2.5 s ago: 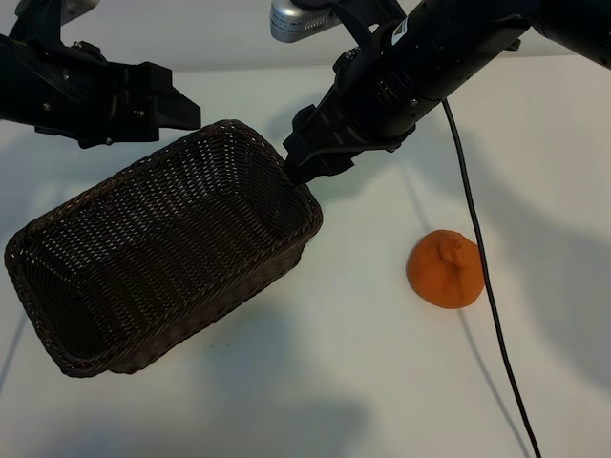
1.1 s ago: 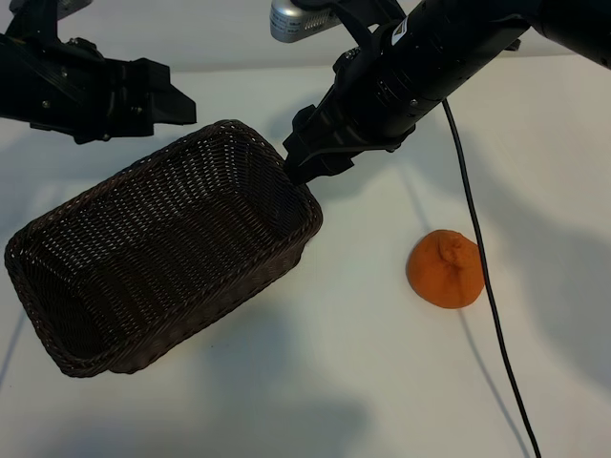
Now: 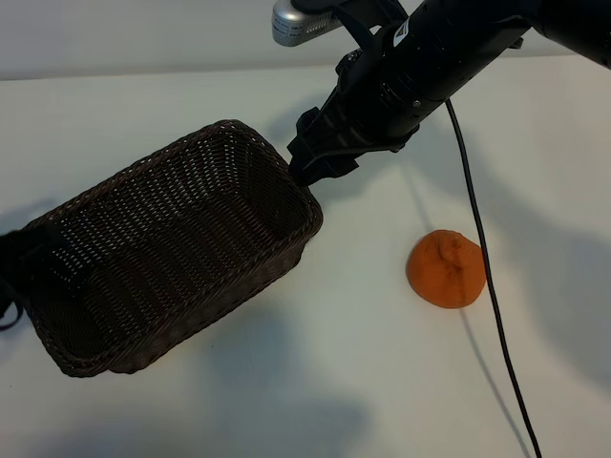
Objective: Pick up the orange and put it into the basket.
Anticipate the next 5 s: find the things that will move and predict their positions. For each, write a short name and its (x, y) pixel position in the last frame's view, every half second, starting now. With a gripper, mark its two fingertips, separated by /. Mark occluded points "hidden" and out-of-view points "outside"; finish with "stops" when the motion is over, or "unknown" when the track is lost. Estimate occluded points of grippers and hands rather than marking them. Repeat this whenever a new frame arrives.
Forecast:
dark brown wicker basket: (162, 248) (162, 248) (162, 248) (177, 249) (192, 250) (213, 252) (215, 231) (222, 208) (227, 178) (249, 189) (251, 187)
robot's left gripper: outside/(48, 279) (0, 333)/(50, 303) (48, 313)/(90, 284) (63, 310)/(94, 289) (67, 294)/(96, 275) (92, 251)/(116, 236) (88, 213)/(107, 197) (109, 205)/(126, 190) (126, 184)/(141, 169) (151, 192)/(167, 178) (151, 193)/(167, 177)

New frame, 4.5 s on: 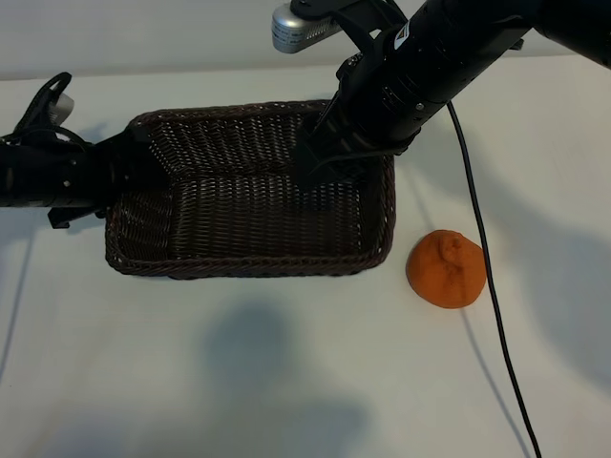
dark brown wicker basket: (250, 190) (252, 188) (263, 200) stops
robot's left gripper: (151, 192)/(167, 178) (151, 193)/(167, 177) (153, 200)/(181, 171) (131, 218)/(164, 193) (98, 193)/(135, 171) (93, 154)/(129, 130) (100, 139)/(135, 116) (100, 139)/(135, 116) stops
robot's right gripper: (299, 183)/(338, 161) (300, 184)/(338, 161) (300, 184)/(338, 161) (300, 185)/(339, 162) (303, 189)/(341, 166) (316, 186)/(356, 163) (427, 112)/(467, 83) (511, 174)/(555, 148) (457, 244)/(497, 217) (436, 258)/(469, 229) (423, 261)/(454, 234)

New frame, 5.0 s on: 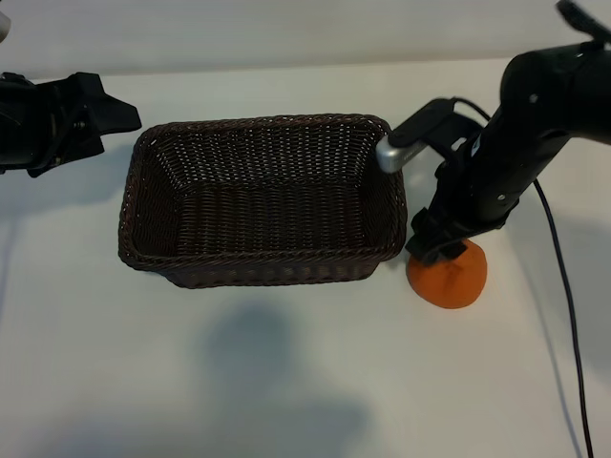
orange: (447, 269) (447, 271) (446, 264) (447, 240) (426, 196) (349, 193) (260, 202) (257, 216) (268, 227) (274, 232) (274, 232)
robot's left gripper: (103, 142)/(138, 120) (103, 142)/(138, 120) (104, 141)/(139, 119) (64, 117)/(102, 98) (103, 124)/(141, 109) (112, 120)/(149, 104) stops
robot's right gripper: (423, 261)/(454, 234) (435, 269)/(442, 263) (439, 255)/(443, 252) (445, 229)/(449, 226) (419, 183)/(424, 180) (341, 187)/(345, 183) (248, 180)/(252, 176) (243, 201)/(247, 197) (228, 219)/(262, 183) (257, 187)/(296, 153) (320, 153)/(364, 129)

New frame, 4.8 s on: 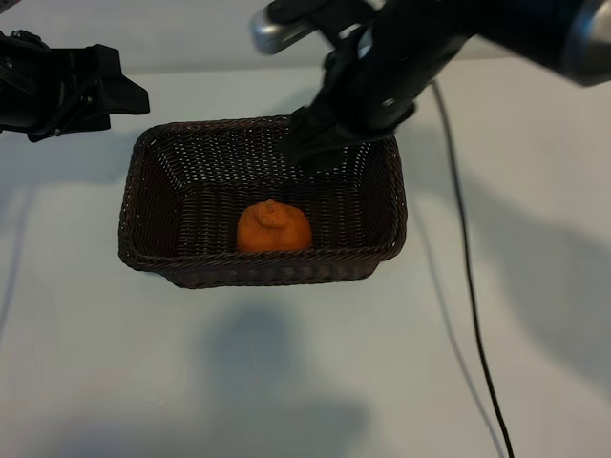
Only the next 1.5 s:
robot's right gripper: (304, 166)/(347, 139) (318, 134)/(364, 110) (305, 131)/(352, 110) (302, 146)/(347, 125)

